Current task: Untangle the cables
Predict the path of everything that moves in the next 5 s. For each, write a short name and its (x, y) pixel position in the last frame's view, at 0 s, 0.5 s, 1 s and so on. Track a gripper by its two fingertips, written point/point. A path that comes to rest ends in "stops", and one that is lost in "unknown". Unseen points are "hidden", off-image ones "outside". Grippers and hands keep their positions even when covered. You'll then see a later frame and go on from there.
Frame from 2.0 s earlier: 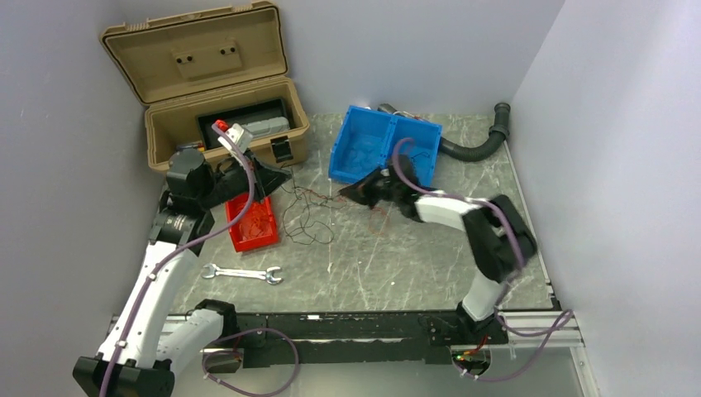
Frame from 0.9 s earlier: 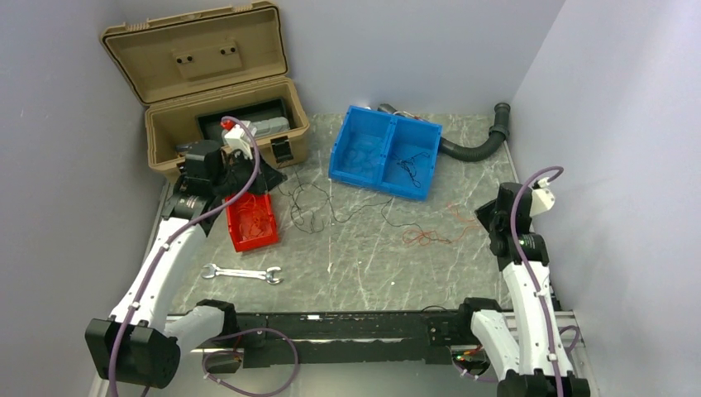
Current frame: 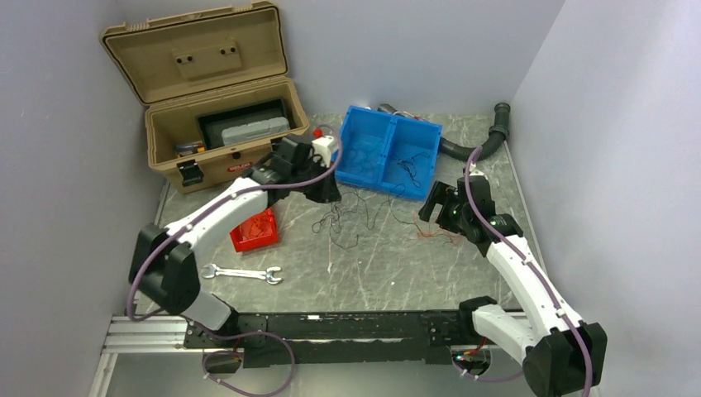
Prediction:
orange cable: (438, 229) (438, 229) (438, 229) (434, 226) (413, 204) (402, 195) (402, 196) (414, 201) (447, 212) (465, 238) (458, 226)
thin black cable: (367, 216) (370, 219) (371, 221) (372, 218) (377, 190) (379, 174) (375, 166) (365, 146) (352, 110) (324, 90) (367, 102)
thin black cable: (340, 223) (344, 228) (345, 230) (340, 226) (350, 225) stops
robot's left gripper: (339, 197)/(340, 198) (359, 204)/(383, 209) (376, 214)/(400, 216) (388, 209)/(388, 209) (384, 160)/(384, 160) (383, 163)/(383, 163) (385, 152)/(385, 152) (363, 125)/(363, 125) (358, 105)/(358, 105) (313, 83)/(313, 83) (411, 103)/(411, 103)
robot's right gripper: (421, 212)/(449, 223) (419, 204)/(447, 214) (424, 201)/(452, 211) (428, 201)/(456, 212) (423, 223)/(451, 235) (411, 223)/(436, 229) (396, 218)/(417, 217) (430, 216)/(431, 216) (480, 239)/(480, 239) (486, 241)/(486, 241) (457, 223)/(457, 224)

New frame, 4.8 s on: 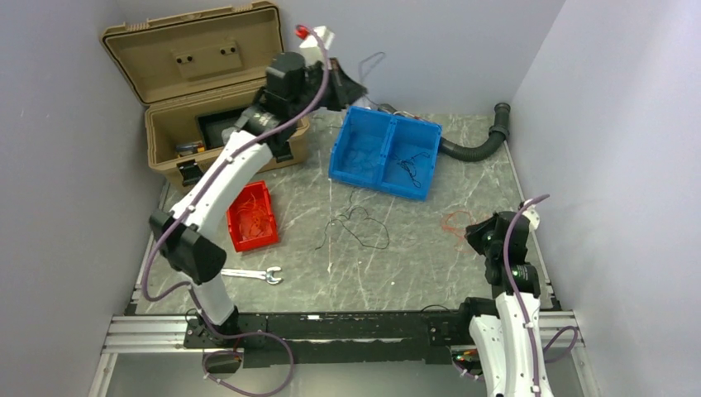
orange cable: (458, 226) (457, 226) (457, 226) (458, 226) (458, 226) (458, 226) (458, 226) (458, 226) (457, 227) (450, 231) (428, 234)
thin black cable: (356, 93) (382, 113) (397, 127) (405, 120) (404, 137) (399, 139) (401, 150) (407, 169) (401, 176) stops
robot's left gripper: (366, 90)/(366, 90) (429, 114)/(429, 114) (413, 136)/(413, 136) (403, 110)/(403, 110) (406, 129)/(406, 129) (400, 118)/(400, 118) (415, 129)/(415, 129) (406, 165)/(406, 165) (393, 152)/(411, 167) (385, 149)/(411, 163) (342, 169)/(370, 180)
robot's right gripper: (469, 228)/(470, 228) (458, 223)/(459, 223) (458, 223)/(459, 224) (459, 223)/(459, 224) (460, 225)/(460, 225) (459, 225)/(460, 226) (459, 225)/(460, 226) (459, 227)/(460, 227) (459, 227)/(459, 227) (445, 232)/(445, 232) (424, 216)/(425, 216)

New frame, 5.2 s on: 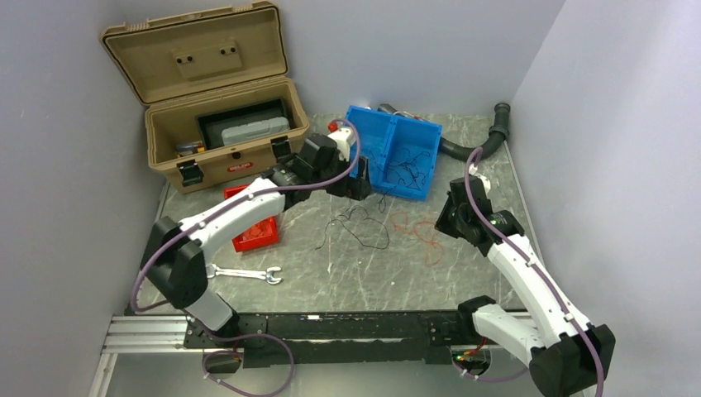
robot's left gripper: (346, 184)/(372, 191) (377, 201)/(394, 205) (381, 194)/(393, 196) (384, 193)/(384, 193) (404, 161)/(404, 161) (417, 157)/(417, 157) (423, 165)/(423, 165) (408, 157)/(409, 157) (406, 169)/(425, 176) (385, 140)/(412, 153) (338, 163)/(366, 176)
robot's right gripper: (438, 223)/(439, 224) (436, 226)/(466, 242) (437, 223)/(466, 240) (437, 222)/(466, 239) (437, 221)/(466, 239) (437, 221)/(467, 239) (437, 221)/(467, 239) (436, 221)/(465, 238) (423, 234)/(451, 250) (416, 232)/(442, 247) (399, 222)/(426, 234)

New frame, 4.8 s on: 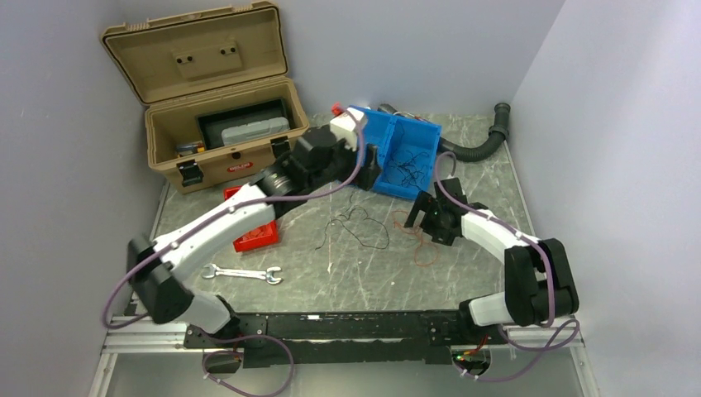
orange cable: (416, 236) (416, 238) (408, 239) (363, 219) (254, 181) (235, 175) (227, 159) (230, 170) (241, 191) (257, 214) (269, 222)
robot's left gripper: (353, 156)/(381, 169) (322, 180)/(348, 193) (312, 190)/(339, 202) (265, 181)/(296, 188) (173, 190)/(212, 184) (154, 199)/(194, 189) (155, 200)/(195, 190) (158, 198)/(199, 189) (158, 198)/(199, 189) (160, 198)/(201, 188) (176, 192)/(217, 185)
robot's right gripper: (406, 225)/(432, 239) (391, 221)/(420, 229) (401, 225)/(402, 225) (349, 190)/(350, 189) (246, 169)/(247, 168) (223, 160)/(223, 160) (217, 138)/(218, 137) (209, 142)/(209, 142) (239, 183)/(239, 183) (251, 201)/(252, 201) (256, 214)/(266, 210)

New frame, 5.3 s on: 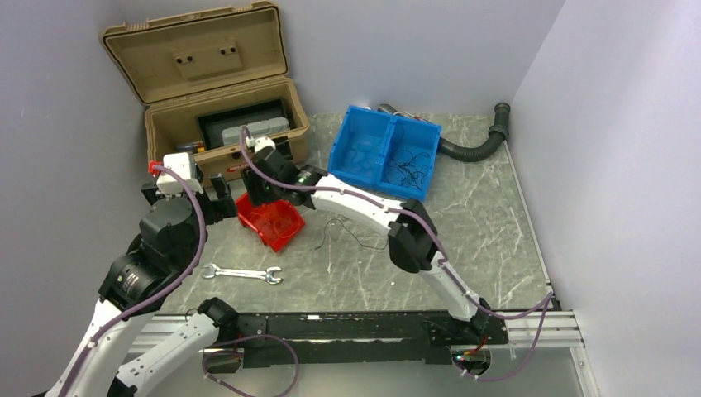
thin black cable: (355, 225) (355, 225) (355, 225) (353, 226) (353, 228) (368, 218) (404, 166) stops
robot's left gripper: (187, 189)/(227, 184) (228, 187)/(266, 190) (286, 218)/(314, 224) (303, 230)/(323, 233) (295, 226)/(317, 228) (287, 219)/(310, 222) (285, 218)/(308, 221) (283, 215)/(308, 219) (279, 215)/(306, 219) (270, 205)/(299, 210) (271, 223)/(298, 224)
robot's right gripper: (250, 199)/(267, 192) (318, 189)/(349, 183) (363, 216)/(391, 211) (345, 219)/(368, 214) (336, 231)/(353, 222) (365, 216)/(365, 216) (403, 153)/(404, 153) (411, 159)/(411, 159) (398, 144)/(412, 151) (409, 132)/(438, 142) (438, 208)/(468, 217)

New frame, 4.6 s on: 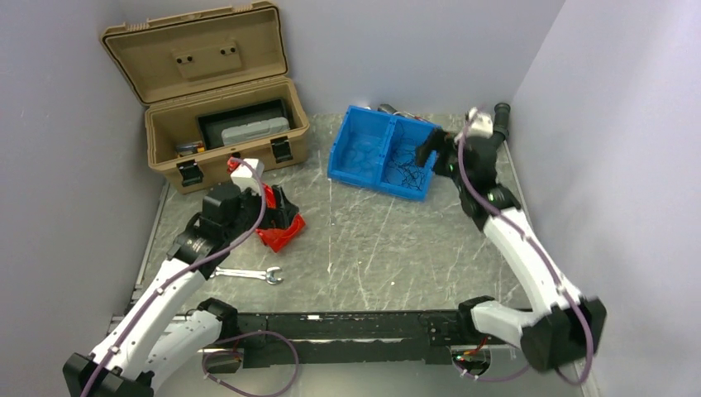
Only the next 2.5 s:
robot's left gripper: (268, 204)/(297, 208) (270, 220)/(297, 222) (256, 212)/(286, 214) (235, 206)/(267, 204) (215, 199)/(247, 195) (212, 197)/(244, 191)
robot's right gripper: (417, 149)/(448, 156) (444, 207)/(475, 216) (447, 208)/(479, 216) (455, 201)/(486, 212) stops

